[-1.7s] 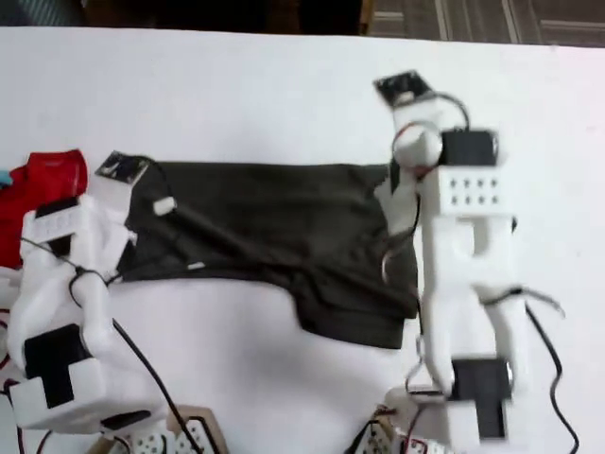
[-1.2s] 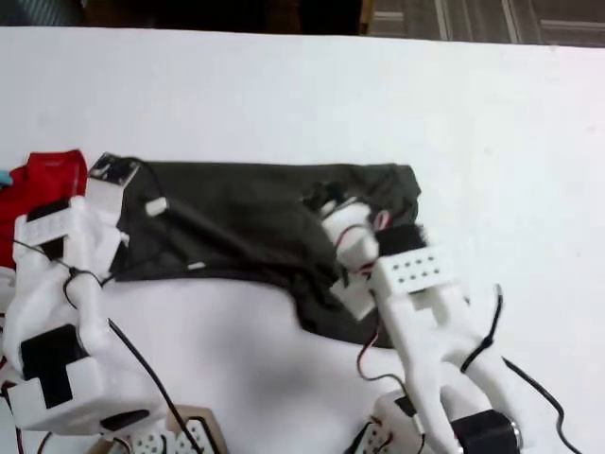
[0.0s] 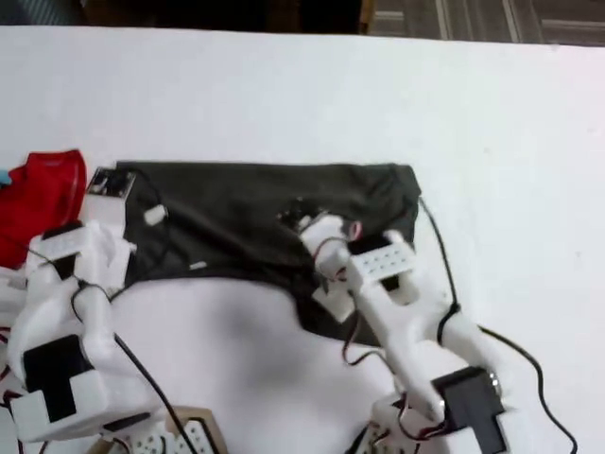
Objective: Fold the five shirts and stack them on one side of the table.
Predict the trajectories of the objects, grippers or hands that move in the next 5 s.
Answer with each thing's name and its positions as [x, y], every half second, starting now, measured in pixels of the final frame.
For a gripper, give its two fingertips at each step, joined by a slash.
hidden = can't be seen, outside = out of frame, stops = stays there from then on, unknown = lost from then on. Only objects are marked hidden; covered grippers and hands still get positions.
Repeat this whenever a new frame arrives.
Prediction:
right gripper: [334, 300]/[350, 292] [331, 302]/[347, 294] [329, 305]/[345, 296] [329, 302]/[346, 293] [335, 292]/[351, 284] [337, 300]/[352, 292] [327, 321]/[340, 312] [327, 315]/[342, 305] [336, 315]/[350, 306] [339, 309]/[353, 301] [342, 303]/[357, 295]

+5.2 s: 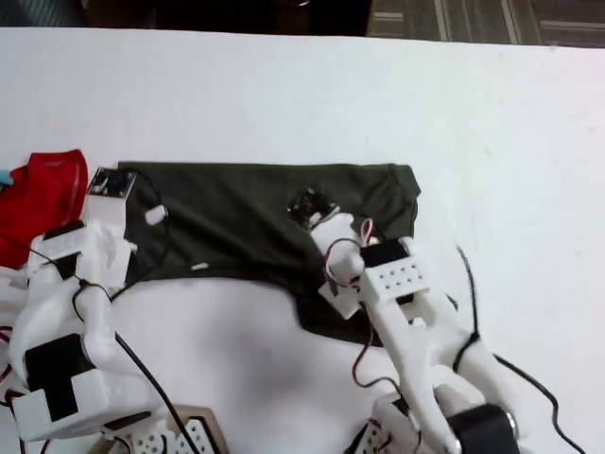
dark green shirt: [278, 236] [278, 236] [277, 237] [278, 238] [277, 238] [275, 233] [272, 229] [268, 225] stops
right gripper: [343, 300]/[357, 292] [341, 306]/[351, 301] [335, 320]/[343, 314] [337, 327]/[345, 321] [339, 326]/[348, 321] [344, 293]/[353, 288] [349, 259]/[357, 255] [345, 223]/[354, 220] [324, 198]/[332, 194] [287, 205]/[295, 200] [253, 234]/[262, 228]

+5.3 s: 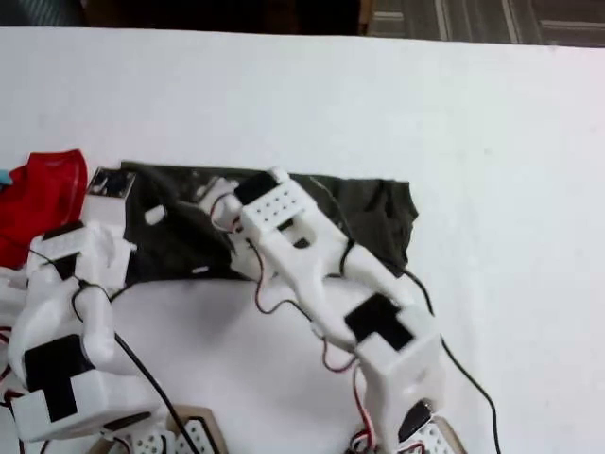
left gripper: [115, 278]/[125, 272] [115, 278]/[125, 272] [115, 278]/[125, 272] [115, 278]/[125, 272] [116, 275]/[126, 269] [117, 260]/[133, 255] [119, 244]/[141, 240] [119, 237]/[145, 233] [122, 239]/[139, 235] [150, 235]/[160, 232] [193, 226]/[203, 224]
right gripper: [248, 258]/[256, 252] [301, 220]/[309, 216] [313, 211]/[322, 206] [324, 210]/[333, 206] [318, 211]/[331, 206] [355, 216]/[367, 212] [392, 220]/[404, 219] [409, 235]/[420, 234] [409, 266]/[420, 265] [418, 299]/[429, 300] [437, 332]/[446, 335]

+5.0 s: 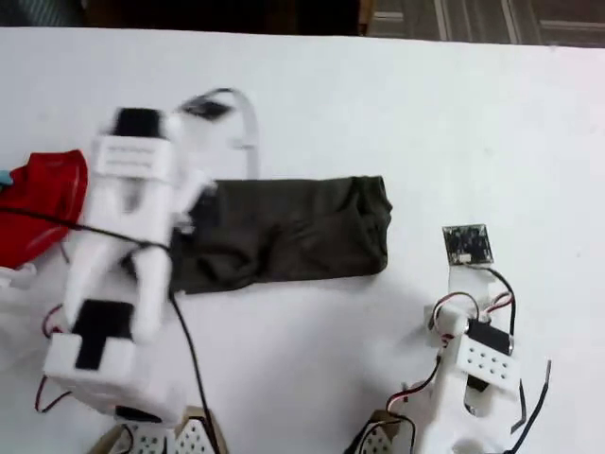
dark green shirt: [266, 233] [291, 229] [311, 226] [313, 226] [314, 227] stops
left gripper: [193, 226]/[203, 224] [271, 216]/[279, 218] [332, 208]/[341, 214] [330, 214]/[342, 221] [328, 219]/[343, 227] [342, 230]/[357, 240] [366, 238]/[377, 251] [349, 221]/[360, 235] [360, 235]/[372, 250] [352, 222]/[367, 236] [318, 197]/[335, 207]
right gripper: [437, 332]/[446, 335] [437, 332]/[447, 335] [438, 332]/[447, 335] [438, 332]/[448, 335] [438, 333]/[448, 336] [450, 334]/[459, 338] [472, 337]/[480, 341] stops

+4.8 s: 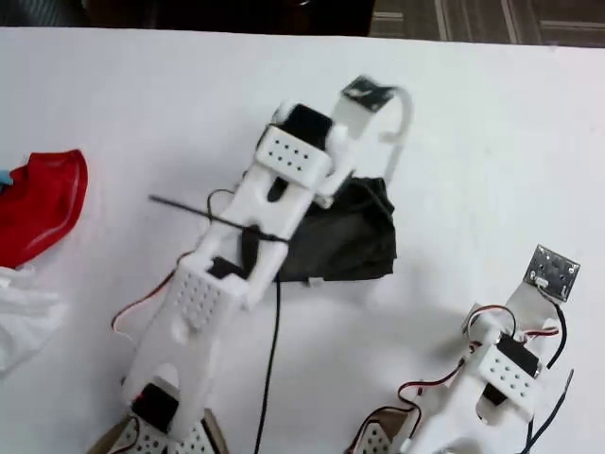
left gripper: [320, 196]/[335, 206] [316, 199]/[335, 209] [348, 184]/[364, 194] [349, 196]/[362, 205] [374, 234]/[386, 244] [383, 248]/[396, 261] [378, 271]/[390, 285] [373, 268]/[386, 281] [362, 234]/[376, 246] [352, 201]/[366, 211] [274, 166]/[288, 170]

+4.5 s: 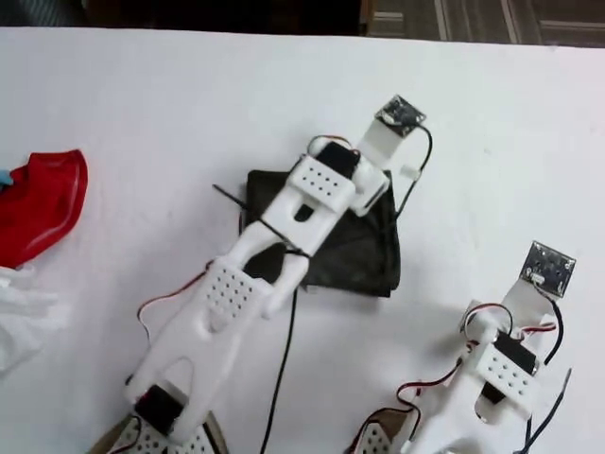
dark green shirt: [321, 231] [321, 231] [321, 231] [321, 231] [321, 231] [321, 231] [320, 230] [345, 219] [410, 193] [475, 167] [492, 163]
left gripper: [352, 201]/[366, 211] [274, 166]/[288, 170] [196, 131]/[210, 129] [178, 219]/[189, 215] [160, 307]/[169, 301] [156, 324]/[164, 319] stops
right gripper: [468, 334]/[476, 339] [468, 334]/[476, 339] [468, 334]/[476, 339] [435, 284]/[448, 287] [403, 235]/[420, 235] [373, 219]/[400, 219] [360, 217]/[381, 215] [385, 209]/[396, 208] [453, 191]/[463, 192] [520, 173]/[529, 176] [537, 174]/[546, 178]

